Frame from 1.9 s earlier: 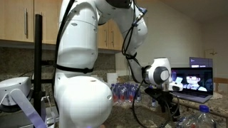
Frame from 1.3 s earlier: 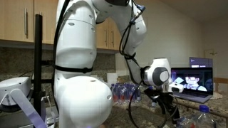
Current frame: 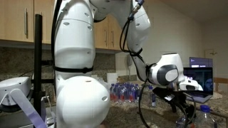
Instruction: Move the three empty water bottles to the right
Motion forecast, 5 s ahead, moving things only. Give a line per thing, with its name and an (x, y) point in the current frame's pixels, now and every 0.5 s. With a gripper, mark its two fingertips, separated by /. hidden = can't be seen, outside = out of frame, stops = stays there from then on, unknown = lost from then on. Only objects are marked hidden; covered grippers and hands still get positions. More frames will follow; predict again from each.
clear water bottle with red flower label: (186, 124) (186, 124) (185, 124) (183, 123) (178, 120) (164, 114) (150, 112) (137, 111) (136, 111) (135, 112) (135, 112)
gripper: (189, 123)/(175, 113) (189, 124)/(175, 115) (188, 127)/(174, 117) outside/(173, 121) (181, 126)/(171, 120) (161, 118)/(153, 114) (144, 115)/(138, 110) (134, 116)/(129, 110) (131, 122)/(123, 113) (140, 110)/(131, 105) (143, 98)/(133, 94)

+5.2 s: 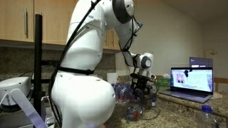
clear water bottle with red flower label: (135, 112) (135, 112) (135, 112) (135, 112) (135, 112) (135, 112) (136, 111) (137, 109) (138, 107) (139, 104) (139, 102)
gripper: (143, 100)/(134, 95) (143, 106)/(135, 102) (141, 108)/(138, 106) (143, 108)/(138, 105) (144, 108)/(138, 105) (143, 108)/(139, 106) (143, 106)/(140, 105) (144, 102)/(141, 101) (144, 98)/(141, 97) (143, 94)/(140, 93) (141, 92)/(138, 91)

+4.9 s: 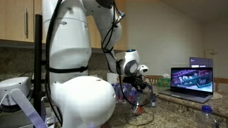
clear water bottle with red flower label: (139, 102) (137, 103) (136, 103) (135, 103) (135, 103) (135, 104) (135, 104) (140, 105) (151, 107) (163, 109) (172, 113)
gripper: (142, 92)/(138, 91) (140, 91)/(136, 91) (138, 92)/(134, 91) (140, 92)/(131, 90) (141, 95)/(130, 91) (140, 93)/(131, 90) (137, 95)/(133, 94) (140, 95)/(136, 94) (152, 94)/(148, 92) (168, 97)/(164, 94) (176, 98)/(171, 95)

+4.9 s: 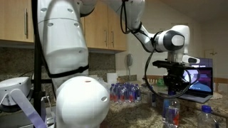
clear water bottle with red flower label: (171, 112) (179, 116) (182, 118) (183, 120) stops
gripper: (175, 98)/(170, 95) (183, 102)/(177, 100) (186, 105)/(180, 102) (190, 105)/(178, 100) (187, 88)/(172, 84) (162, 73)/(152, 72) (150, 75)/(142, 75) (151, 80)/(143, 80) (151, 81)/(143, 80) (155, 84)/(147, 82) (155, 87)/(147, 85)

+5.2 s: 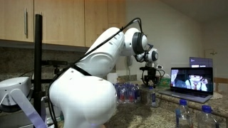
clear water bottle with dark blue label: (152, 97) (151, 97) (150, 96) (149, 96) (152, 99) (160, 109) (163, 111) (166, 113) stops
gripper: (154, 88)/(148, 87) (152, 89)/(149, 89) (153, 89)/(150, 89) (151, 87)/(148, 86) (155, 90)/(152, 89) (163, 96)/(160, 95) (165, 96)/(161, 94) (168, 100)/(163, 99) (171, 100)/(162, 98) (171, 93)/(159, 91) (159, 79)/(148, 77)

